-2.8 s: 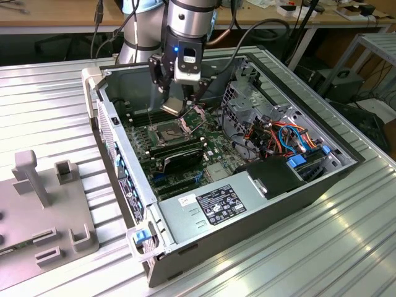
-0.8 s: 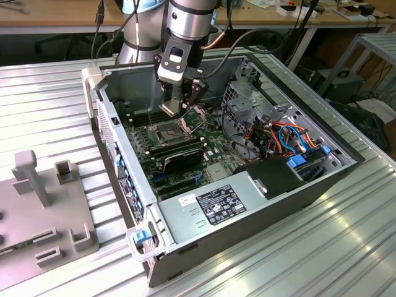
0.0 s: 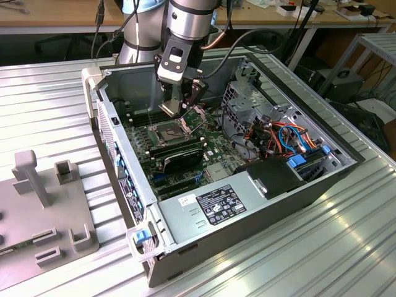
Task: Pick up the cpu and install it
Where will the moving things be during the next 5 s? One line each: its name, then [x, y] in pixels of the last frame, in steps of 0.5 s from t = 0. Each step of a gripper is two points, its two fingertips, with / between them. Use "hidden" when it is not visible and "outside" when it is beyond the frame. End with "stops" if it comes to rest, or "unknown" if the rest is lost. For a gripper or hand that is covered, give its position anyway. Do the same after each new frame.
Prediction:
square silver CPU: [171, 108] [171, 108] [171, 108] [171, 110] [171, 114] [170, 117] [170, 119] [170, 121] [170, 123] [171, 125] [171, 127]
gripper: [181, 112]/[168, 101] [181, 112]/[168, 101] [180, 113]/[169, 101] [178, 115]/[169, 103] [178, 121]/[170, 108] [178, 123]/[169, 111] [178, 123]/[169, 111] [177, 126]/[169, 114] [176, 128]/[168, 116] [176, 131]/[168, 119] [177, 132]/[169, 120]

